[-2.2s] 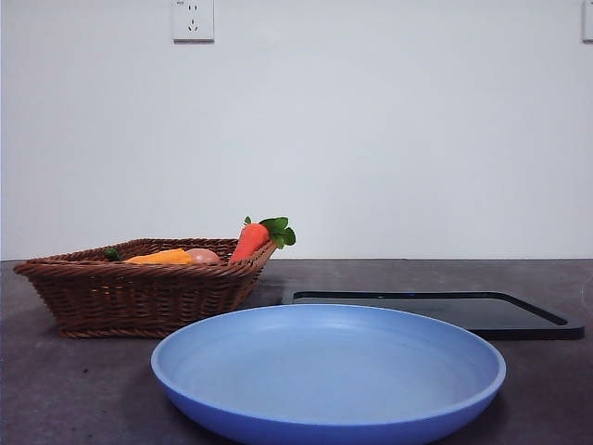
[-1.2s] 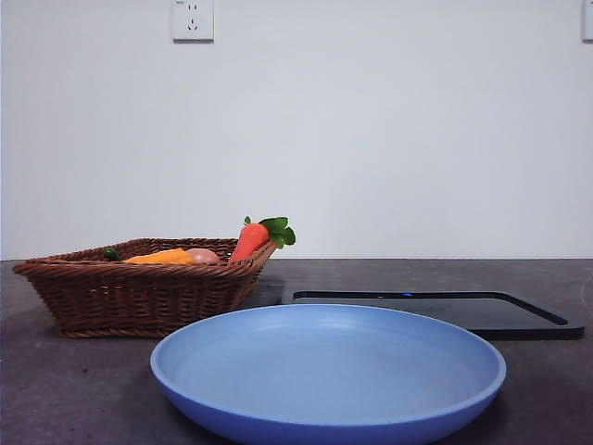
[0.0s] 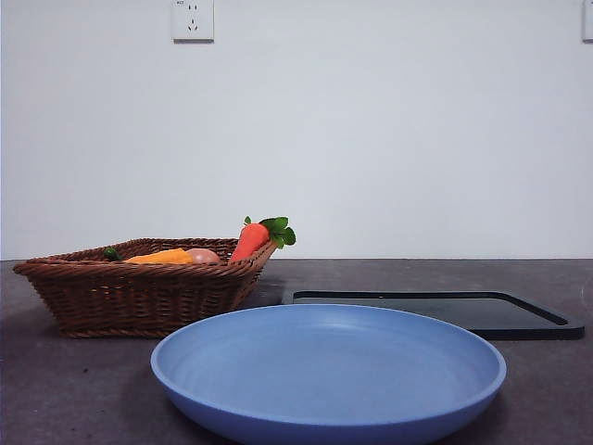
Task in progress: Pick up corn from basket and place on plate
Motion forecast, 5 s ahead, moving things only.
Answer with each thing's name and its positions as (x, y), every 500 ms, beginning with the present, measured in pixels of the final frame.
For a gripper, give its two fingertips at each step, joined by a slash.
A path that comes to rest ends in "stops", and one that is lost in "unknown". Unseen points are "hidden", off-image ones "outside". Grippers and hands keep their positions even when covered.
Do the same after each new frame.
blue plate: (328, 375) (328, 375) (328, 375) (328, 375) (336, 319) (347, 250) (394, 100) (406, 98) (406, 98) (406, 154) (364, 199)
orange-yellow corn cob: (153, 267) (153, 267) (153, 267) (153, 267) (153, 267) (153, 267) (153, 267) (153, 267) (152, 261) (184, 162) (275, 130)
left gripper: outside outside outside outside outside (5, 139)/(65, 109) (89, 237)/(146, 234) (105, 283)/(157, 279) (114, 279)/(155, 276) (157, 179)/(196, 174) (249, 150)/(291, 141)
right gripper: outside outside (500, 193)/(541, 223) (435, 317)/(474, 340) (437, 283)/(461, 296) (444, 224)/(450, 230) (488, 93)/(493, 98) (498, 90)/(504, 95) (498, 90)/(504, 95) (495, 135)/(500, 140) (455, 186)/(461, 192)

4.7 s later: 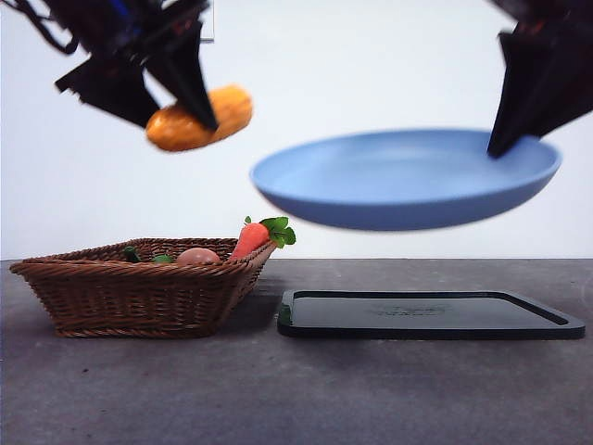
blue plate: (406, 179) (356, 203) (353, 205) (351, 205) (349, 199) (352, 195) (393, 232) (401, 279) (399, 294) stops
orange-yellow corn cob: (199, 119) (290, 139) (298, 171) (297, 185) (306, 174) (370, 173) (420, 220) (426, 271) (423, 286) stops
left gripper: (176, 135)/(214, 129) (264, 159)/(308, 150) (276, 190)/(322, 183) (277, 202)/(329, 194) (277, 168)/(332, 147) (278, 107)/(333, 72) outside outside outside outside outside
right gripper: (493, 155)/(498, 160) (448, 192)/(453, 197) (445, 191)/(451, 197) (443, 190)/(449, 196) (442, 189)/(447, 195) (444, 190)/(450, 195) (476, 221)/(481, 225) (479, 270)/(484, 275) (469, 271)/(490, 288) (494, 117)/(524, 139) outside

